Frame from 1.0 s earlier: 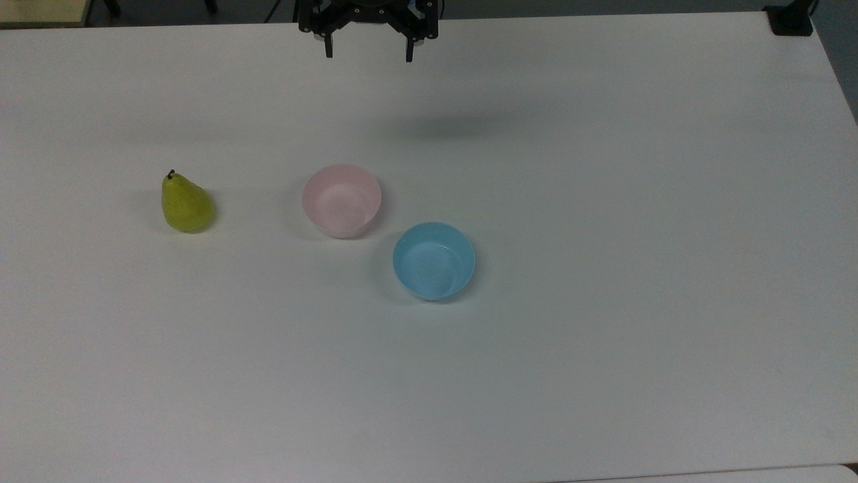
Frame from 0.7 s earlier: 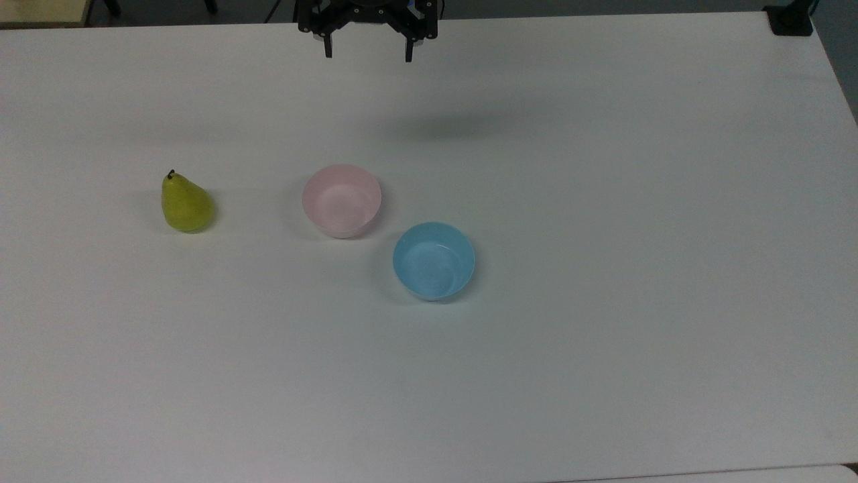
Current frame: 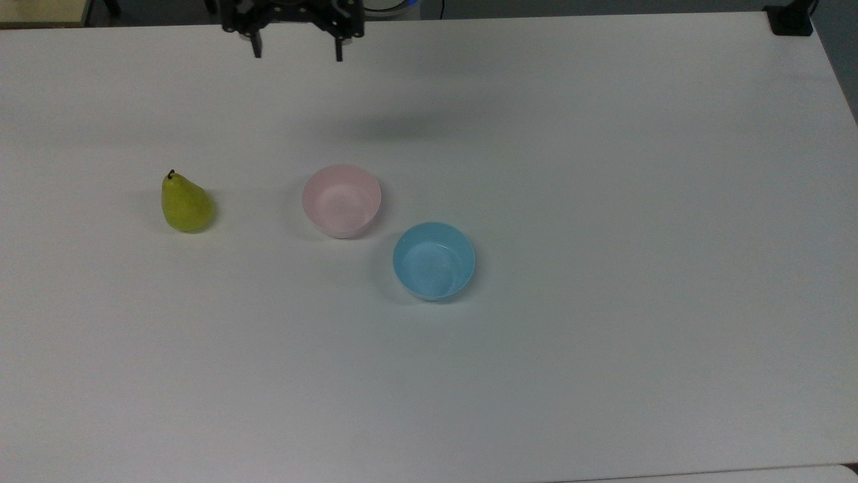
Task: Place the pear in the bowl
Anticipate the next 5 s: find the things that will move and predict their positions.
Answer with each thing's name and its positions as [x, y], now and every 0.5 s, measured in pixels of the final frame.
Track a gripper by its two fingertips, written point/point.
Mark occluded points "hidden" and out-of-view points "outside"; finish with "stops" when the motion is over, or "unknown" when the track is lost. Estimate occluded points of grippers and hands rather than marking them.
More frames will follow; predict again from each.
green pear: [188, 204] [188, 204] [188, 204] [187, 204] [182, 204] [179, 194] [206, 176] [290, 177] [341, 186] [341, 199] [343, 199]
black robot gripper: [259, 56]/[339, 60] [154, 99]/[235, 98] [122, 144]/[195, 144] [141, 186]/[207, 185] [157, 205]/[204, 204] [154, 196]/[202, 195] [182, 179]/[231, 178] [266, 180]/[314, 178] [317, 187]/[363, 186] [316, 197]/[363, 196] [305, 182]/[373, 181]

